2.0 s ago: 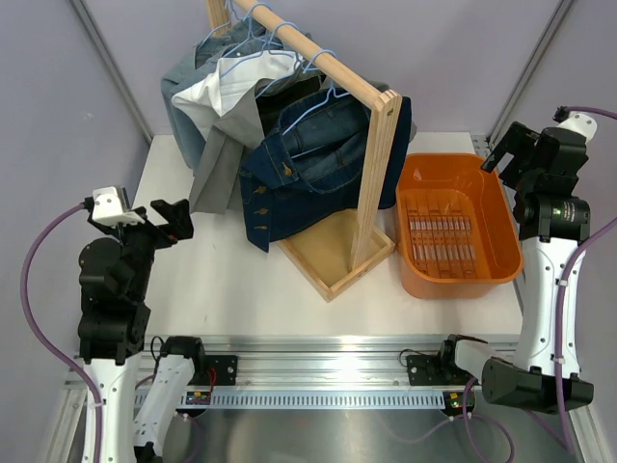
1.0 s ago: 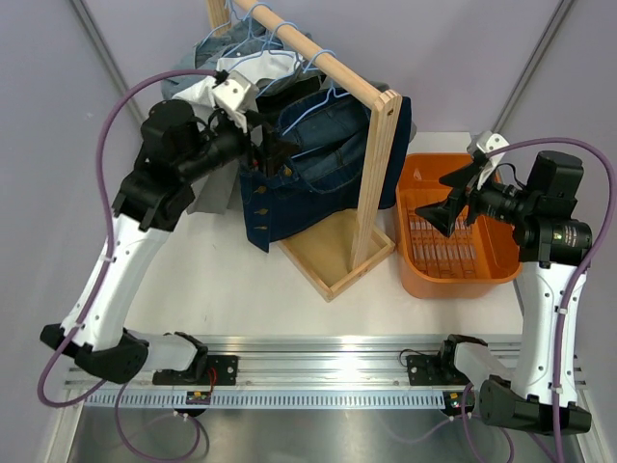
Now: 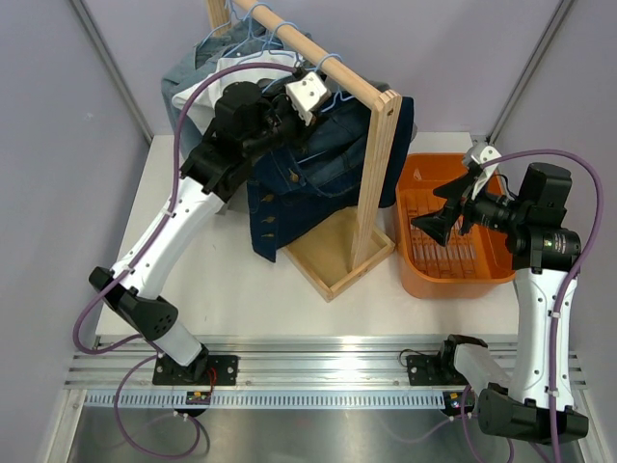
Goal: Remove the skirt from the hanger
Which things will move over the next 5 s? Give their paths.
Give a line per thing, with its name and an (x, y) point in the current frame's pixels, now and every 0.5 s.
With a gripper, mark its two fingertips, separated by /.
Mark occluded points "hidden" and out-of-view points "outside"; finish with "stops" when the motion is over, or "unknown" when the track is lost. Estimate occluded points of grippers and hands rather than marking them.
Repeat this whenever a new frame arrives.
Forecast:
dark blue denim skirt: (326, 172) (333, 156) (341, 155) (350, 155) (353, 158) (345, 178) (324, 193) (294, 221) (261, 254) (253, 263) (256, 259)
light blue wire hanger: (334, 119) (343, 102) (352, 101) (361, 103) (364, 107) (355, 132) (329, 152) (294, 181) (258, 215) (247, 224) (249, 219)
robot's left gripper: (328, 114)/(328, 115) (338, 100)/(338, 101) (347, 103)/(347, 103) (357, 100)/(358, 100) (359, 103)/(360, 103) (355, 121)/(355, 121) (326, 148)/(327, 149) (270, 188)/(270, 189) (243, 221)/(243, 221) (241, 224)/(241, 225) (247, 217)/(248, 217)
robot's right gripper: (412, 219)/(433, 192) (412, 218)/(433, 191) (411, 220)/(431, 193) (409, 223)/(428, 196) (408, 225)/(426, 198) (407, 227)/(424, 200) (405, 236)/(417, 208) (371, 260)/(373, 226) (286, 213)/(308, 183) (277, 205)/(298, 185) (280, 187)/(280, 187)

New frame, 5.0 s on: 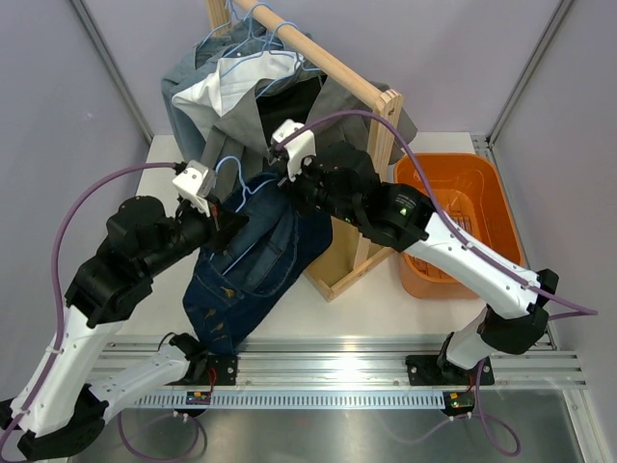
dark blue denim skirt: (256, 258) (272, 218) (292, 205) (293, 209) (301, 210) (311, 210) (314, 220) (311, 242) (317, 251) (321, 258) (322, 260)
light blue wire hanger: (250, 219) (253, 206) (266, 206) (269, 201) (268, 195) (238, 209) (202, 225) (194, 223) (196, 228) (222, 231) (242, 236)
wooden clothes rack: (320, 154) (320, 154) (320, 154) (320, 154) (320, 154) (321, 153) (323, 151) (325, 150) (328, 147) stops
light blue wire hanger: (294, 77) (294, 77) (294, 77) (294, 77) (294, 77) (296, 76) (298, 74) (299, 74) (303, 72) stops
robot's left gripper: (249, 215)/(249, 216) (262, 190)/(262, 190) (278, 192)/(278, 193) (286, 183)/(286, 183) (284, 176)/(284, 176) (246, 200)/(246, 201) (176, 215)/(177, 215) (191, 207)/(191, 207) (184, 222)/(185, 223) (225, 220)/(226, 220) (242, 230)/(242, 230)
robot's right gripper: (278, 186)/(278, 186) (263, 160)/(263, 160) (267, 136)/(267, 136) (269, 154)/(269, 154) (272, 162)/(272, 162) (299, 144)/(299, 144) (297, 155)/(297, 155) (290, 216)/(290, 216) (308, 208)/(309, 207) (316, 270)/(306, 243) (319, 242)/(309, 209)

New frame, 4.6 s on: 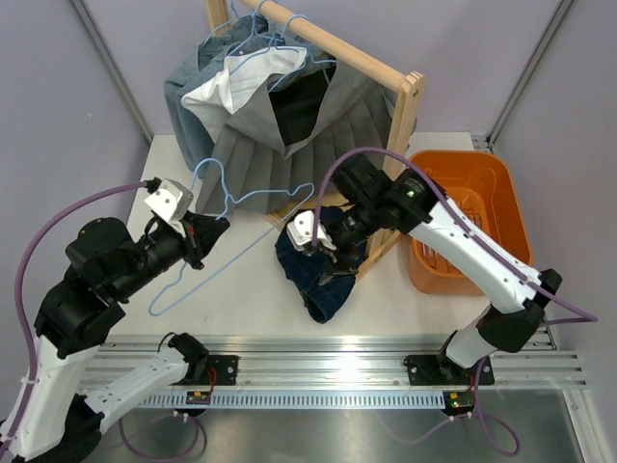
light blue wire hanger: (229, 231) (246, 238) (268, 227) (287, 209) (286, 208) (276, 210) (278, 208) (281, 208) (281, 211) (282, 215) (276, 220)
robot's left gripper: (230, 221)/(230, 221) (246, 231)/(246, 231) (258, 230)/(259, 231) (243, 219)/(259, 241) (244, 223)/(254, 235) (223, 233)/(233, 244) (233, 231)/(242, 242) (242, 232)/(251, 242) (241, 222)/(261, 246) (249, 236)/(250, 236) (248, 240)/(248, 241)
robot's right gripper: (319, 281)/(304, 254) (306, 234)/(298, 202) (284, 216)/(284, 216) (313, 194)/(313, 194) (311, 200)/(311, 200) (295, 205)/(293, 186) (294, 202)/(293, 172) (295, 192)/(295, 192) (297, 197)/(297, 197) (298, 199)/(298, 199) (298, 211)/(294, 181)

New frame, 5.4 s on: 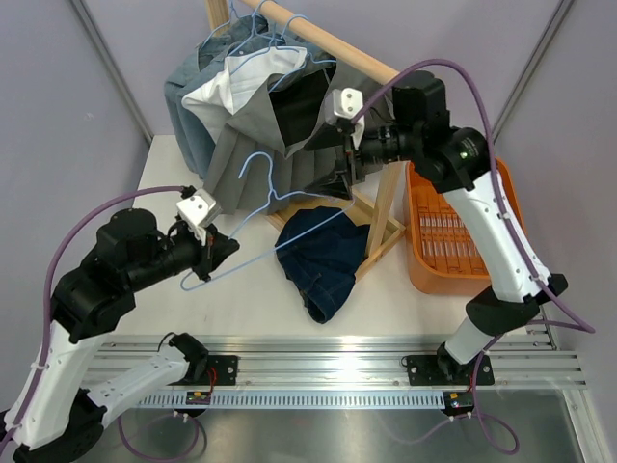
light blue wire hanger: (269, 224) (297, 183) (345, 146) (374, 125) (383, 110) (379, 117) (376, 124) (374, 130) (373, 135) stops
robot's left gripper: (240, 243)/(240, 244) (270, 196)/(270, 196) (323, 159)/(324, 160) (345, 138)/(346, 139) (359, 124)/(360, 125) (362, 120)/(363, 120) (345, 140)/(346, 140) (346, 150)/(348, 153) (314, 139)/(342, 166) (219, 171)/(259, 186) (201, 179)/(243, 189)
robot's right gripper: (304, 188)/(304, 149) (367, 133)/(384, 85) (410, 106)/(439, 61) (410, 110)/(436, 70) (411, 114)/(437, 74) (417, 110)/(444, 70) (428, 101)/(459, 62) (413, 142)/(428, 96) (397, 189)/(392, 145) (363, 222)/(349, 201) (397, 234)/(362, 181)

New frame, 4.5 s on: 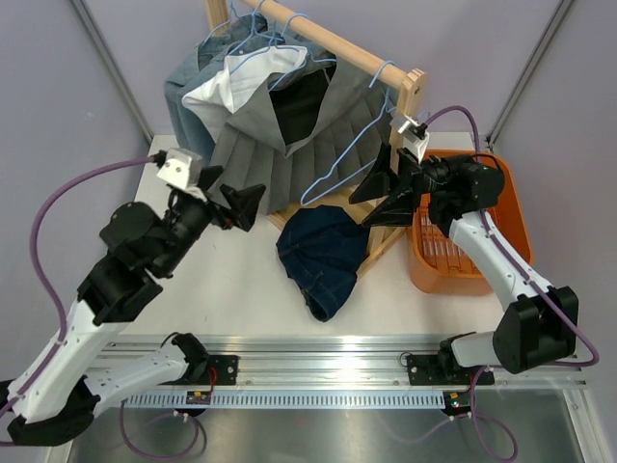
dark blue denim skirt: (322, 260) (322, 260) (322, 260) (322, 260) (322, 260) (322, 260) (322, 261) (323, 262) (354, 241) (472, 165) (530, 171)
light blue wire hanger: (371, 141) (373, 138) (378, 124) (383, 106) (368, 136) (371, 133) (374, 131) (374, 133) (374, 136) (377, 144) (377, 146)
robot's left gripper: (224, 168)/(264, 184) (199, 180)/(242, 190) (195, 176)/(239, 186) (185, 192)/(228, 200) (188, 202)/(230, 209) (193, 206)/(234, 213) (193, 212)/(233, 219) (191, 209)/(232, 217) (194, 199)/(236, 209) (203, 192)/(245, 203) (211, 188)/(253, 201)
robot's right gripper: (362, 222)/(349, 201) (394, 237)/(361, 186) (320, 191)/(328, 133) (348, 312)/(334, 272) (344, 317)/(326, 283) (345, 323)/(323, 294) (327, 307)/(323, 301) (329, 246)/(329, 246) (392, 139)/(392, 139) outside outside

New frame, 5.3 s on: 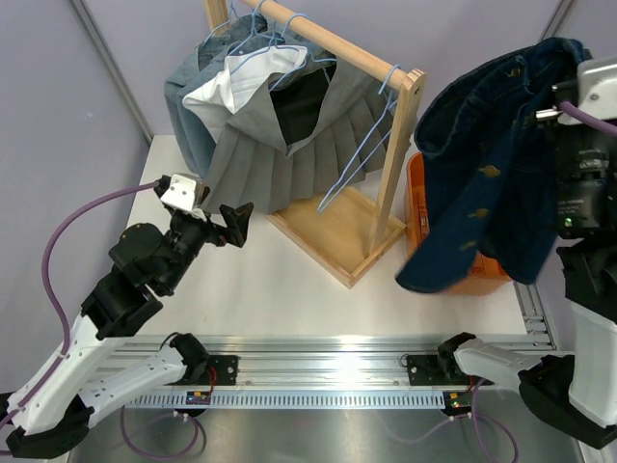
dark blue denim skirt: (496, 166) (470, 199) (457, 222) (456, 232) stops
grey pleated skirt: (296, 138) (296, 138) (296, 138) (296, 138) (296, 138) (296, 138) (296, 138) (301, 137) (317, 128) (315, 123) (313, 137)
light blue wire hanger: (306, 70) (306, 70) (306, 70) (306, 70) (306, 70) (306, 70) (306, 70) (307, 70) (311, 66) (313, 62) (330, 66)
white garment: (244, 88) (244, 88) (244, 88) (244, 88) (244, 88) (244, 88) (244, 88) (246, 88) (254, 89) (259, 90) (267, 88)
robot's left gripper: (211, 189)/(252, 203) (204, 193)/(245, 207) (215, 179)/(257, 192) (208, 98)/(251, 102) (262, 75)/(292, 93) (270, 77)/(299, 99) (239, 85)/(267, 105) (251, 102)/(271, 118) (264, 112)/(269, 116) (275, 115)/(275, 115) (283, 95)/(283, 96)
robot's right gripper: (580, 47)/(580, 47) (528, 108)/(528, 108) (458, 190)/(458, 190) (433, 217)/(447, 216) (437, 202)/(457, 184) (429, 217)/(447, 195) (427, 219)/(443, 197) stops

